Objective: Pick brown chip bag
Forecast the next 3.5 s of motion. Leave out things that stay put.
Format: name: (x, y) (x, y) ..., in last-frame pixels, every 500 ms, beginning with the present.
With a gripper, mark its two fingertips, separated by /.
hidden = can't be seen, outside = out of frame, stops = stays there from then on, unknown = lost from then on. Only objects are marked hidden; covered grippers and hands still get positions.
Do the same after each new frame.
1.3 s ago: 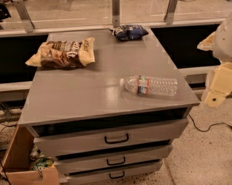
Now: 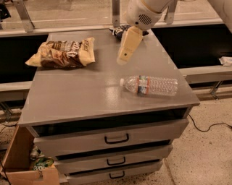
brown chip bag: (63, 54) (63, 54) (63, 54) (63, 54) (63, 54) (62, 54) (60, 54) (58, 50)
robot gripper: (121, 64)/(121, 53) (115, 64)/(115, 53) (98, 63)/(99, 51) (80, 62)/(81, 50) (69, 64)/(71, 50) (66, 65)/(68, 51) (65, 64)/(67, 55) (65, 55)/(66, 50)

